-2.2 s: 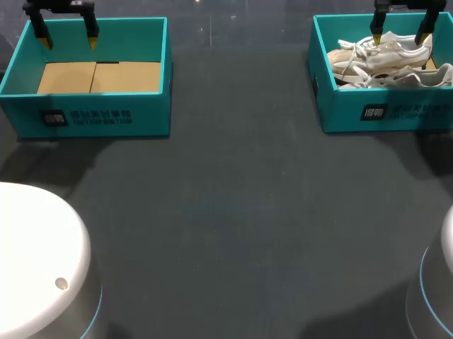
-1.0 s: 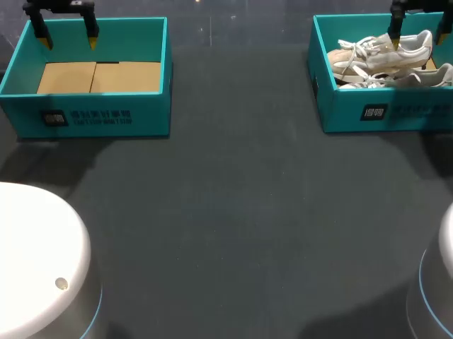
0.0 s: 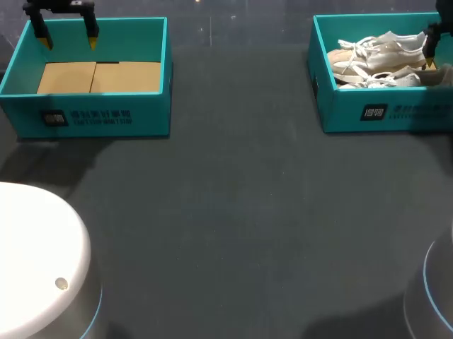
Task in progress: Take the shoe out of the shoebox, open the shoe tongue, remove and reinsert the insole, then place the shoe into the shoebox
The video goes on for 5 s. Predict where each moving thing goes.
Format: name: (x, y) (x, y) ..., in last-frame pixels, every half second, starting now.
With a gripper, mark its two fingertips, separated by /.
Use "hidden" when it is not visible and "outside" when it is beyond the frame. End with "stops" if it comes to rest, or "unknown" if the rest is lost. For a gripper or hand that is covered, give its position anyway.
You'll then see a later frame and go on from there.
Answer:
white sneaker: (396, 85) (396, 85) (396, 85) (396, 85) (396, 85) (396, 81) (399, 73) (405, 62) (414, 44) (415, 32) (396, 46)
robot's right gripper: (429, 66)/outside (432, 73)/outside (433, 80)/outside (433, 84)/outside (433, 89)/outside (441, 90)/(452, 88) (449, 85)/outside outside outside outside outside

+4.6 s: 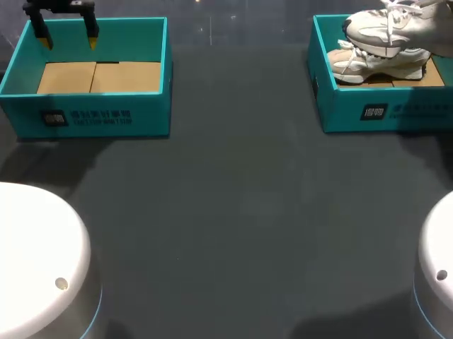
white sneaker: (415, 30) (392, 50) (372, 75) (357, 99) (339, 121) (319, 143) (294, 170) (267, 195) (256, 203) (251, 210) (245, 215)
robot's right gripper: outside outside (441, 75)/(447, 73) (441, 78)/(447, 76) (403, 123)/(409, 122) (395, 133)/(401, 132) (357, 165)/(362, 163) (334, 182)/(339, 181) (321, 191)/(326, 190) (317, 198)/(321, 196) (312, 200)/(316, 199)

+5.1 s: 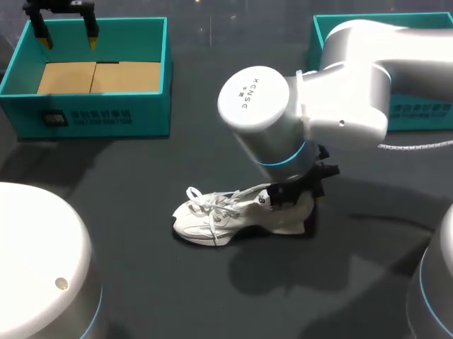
robot's right gripper: (310, 202)/(315, 200) (301, 203)/(312, 201) (297, 195)/(316, 191) (291, 178)/(332, 168) (310, 165)/(350, 151) (337, 156)/(369, 139) (365, 176)/(370, 153) (379, 185)/(371, 158) (369, 198)/(364, 165) (370, 209)/(363, 174) (370, 220)/(365, 187)

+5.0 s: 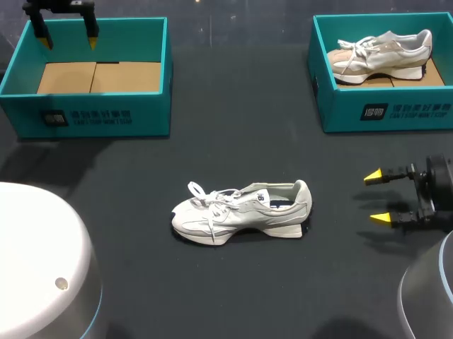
robot's left gripper: (54, 48)/(92, 47) (54, 48)/(92, 47) (54, 48)/(92, 47) (54, 48)/(92, 47) (54, 48)/(92, 47) (54, 48)/(92, 47) (54, 48)/(92, 47) (54, 48)/(92, 47) (54, 48)/(92, 47) (54, 48)/(92, 47) (80, 52)/(118, 52)
robot's right gripper: (370, 220)/(365, 187) (364, 224)/(360, 192) (345, 227)/(343, 196) (324, 226)/(325, 197) (308, 227)/(309, 197) (296, 229)/(297, 198) (286, 231)/(285, 200) (280, 229)/(279, 201) (282, 226)/(281, 199) stops

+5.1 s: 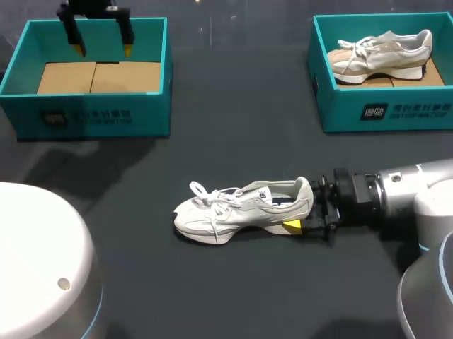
robot's left gripper: (91, 57)/(129, 57) (134, 89)/(177, 91) (171, 113)/(213, 117) (175, 105)/(217, 110) (179, 106)/(221, 111) (198, 146)/(242, 150) (206, 158)/(250, 160) (226, 175)/(269, 175) (234, 180)/(274, 181) (241, 191)/(278, 193) (233, 197)/(269, 202)

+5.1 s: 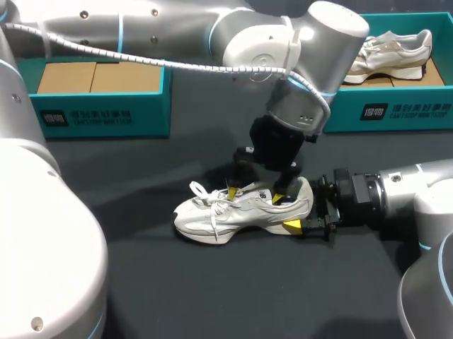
robot's left gripper: (232, 197)/(267, 202) (238, 193)/(256, 195) (239, 191)/(240, 192) (208, 190)/(209, 190) (185, 204)/(198, 203) (167, 211)/(196, 210) (177, 201)/(211, 201) (198, 169)/(233, 174) (225, 167)/(227, 168) (252, 175)/(252, 175) (261, 180)/(261, 180)

